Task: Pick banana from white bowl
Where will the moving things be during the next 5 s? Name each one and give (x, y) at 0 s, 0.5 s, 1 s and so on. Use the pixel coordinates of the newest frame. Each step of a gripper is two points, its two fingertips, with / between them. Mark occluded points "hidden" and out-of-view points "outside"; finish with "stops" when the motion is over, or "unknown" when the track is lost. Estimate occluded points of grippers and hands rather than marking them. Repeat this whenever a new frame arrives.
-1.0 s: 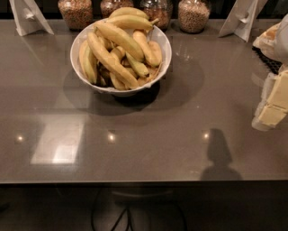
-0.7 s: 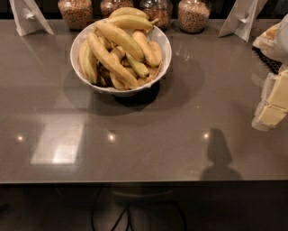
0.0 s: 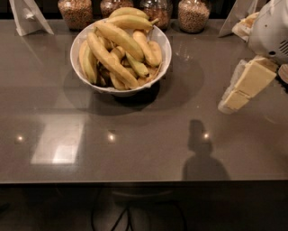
robot gripper: (224, 110)/(234, 30) (190, 87)/(205, 16) (163, 69)/(181, 5) (157, 68)/(174, 4) (145, 60)/(158, 11) (135, 52)/(144, 18) (128, 48)/(136, 19) (120, 46)/(127, 20) (114, 44)/(121, 23) (113, 44)/(119, 25) (113, 43)/(118, 26)

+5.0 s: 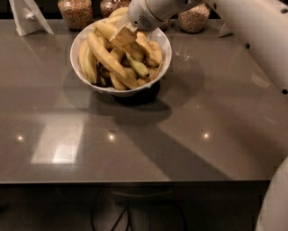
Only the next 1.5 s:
yellow banana: (120, 39) (120, 33) (122, 25) (124, 18)
robot gripper: (113, 43)/(118, 26) (113, 37)/(118, 21) (114, 29)/(119, 12) (115, 22)/(120, 5)

